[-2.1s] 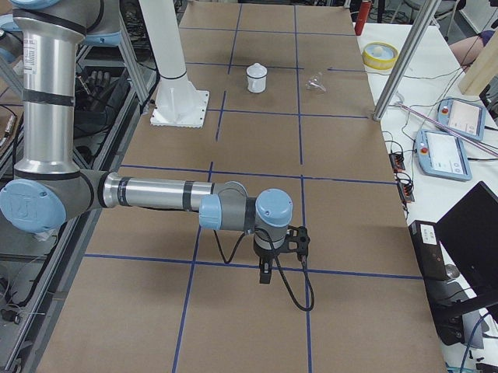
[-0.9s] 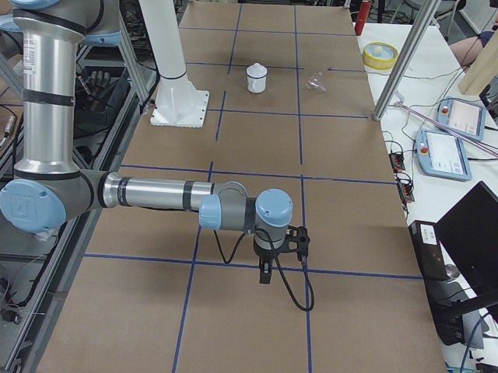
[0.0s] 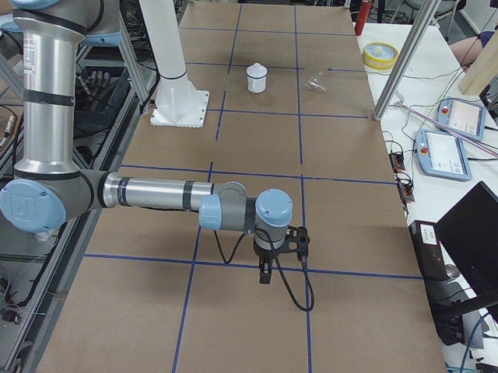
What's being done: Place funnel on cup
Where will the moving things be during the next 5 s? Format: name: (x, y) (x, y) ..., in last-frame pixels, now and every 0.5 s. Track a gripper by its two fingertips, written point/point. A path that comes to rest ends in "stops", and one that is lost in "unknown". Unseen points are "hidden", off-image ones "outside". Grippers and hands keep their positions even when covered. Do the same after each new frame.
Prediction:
white lid with knob: (257, 70) (257, 70) (257, 70) (257, 70) (257, 70) (257, 70) (257, 70) (257, 70) (257, 70) (257, 66) (256, 57)
robot's left gripper: outside (283, 3)/(284, 8) (275, 29)/(279, 34) (261, 53)/(266, 60) (256, 60)/(261, 68) (257, 63)/(262, 70) (257, 66)/(261, 71) (255, 66)/(259, 72) (255, 67)/(258, 72) (255, 68)/(257, 71) (256, 53)/(258, 56)

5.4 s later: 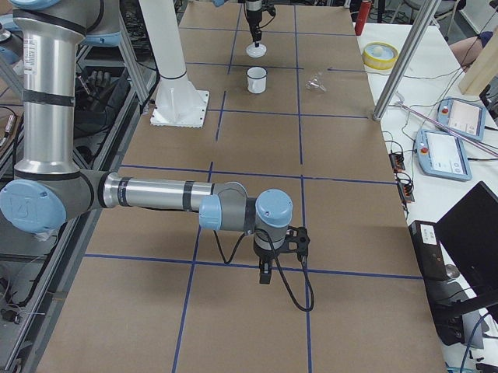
white lid with knob: (256, 50) (254, 58) (252, 67) stops
robot's left gripper: (254, 47)/(256, 50) (252, 59)/(254, 61) (250, 65)/(252, 68) (248, 67)/(250, 70) (257, 55)/(262, 60) (280, 61)/(289, 63) (301, 67)/(310, 64) (307, 71)/(316, 66) (310, 73)/(318, 68) (311, 75)/(320, 70) (316, 76)/(323, 72)

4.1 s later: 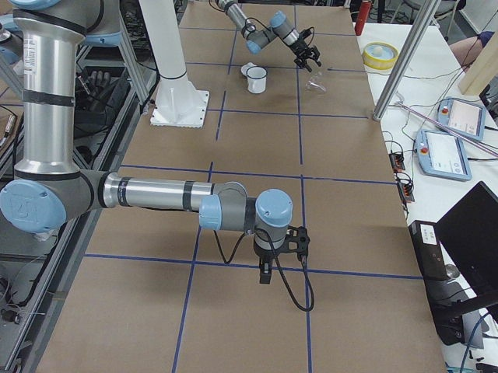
clear funnel: (315, 82) (315, 82) (315, 82) (316, 82) (316, 81) (315, 72) (311, 60) (288, 58) (265, 57) (259, 59) (257, 62)
robot's left gripper: (310, 74)/(319, 69) (312, 76)/(320, 71) (317, 77)/(324, 72) (319, 77)/(325, 73) (322, 76)/(323, 75) (328, 64)/(329, 64) (317, 55)/(317, 55) (296, 51)/(297, 51) (273, 60)/(274, 61) (267, 63)/(267, 64) (262, 68)/(263, 69)

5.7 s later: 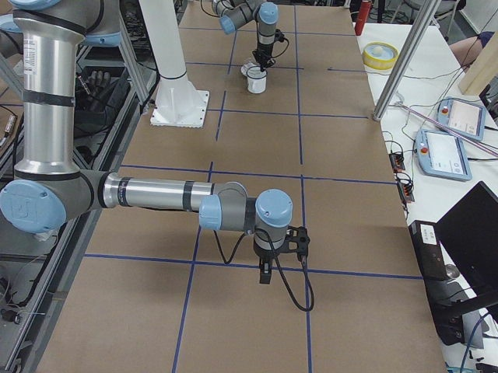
robot's left gripper: (261, 73)/(261, 74) (263, 75)/(263, 75) (264, 76)/(264, 76) (262, 74)/(267, 78) (261, 65)/(272, 74) (270, 41)/(278, 49) (282, 19)/(287, 27) outside outside outside outside

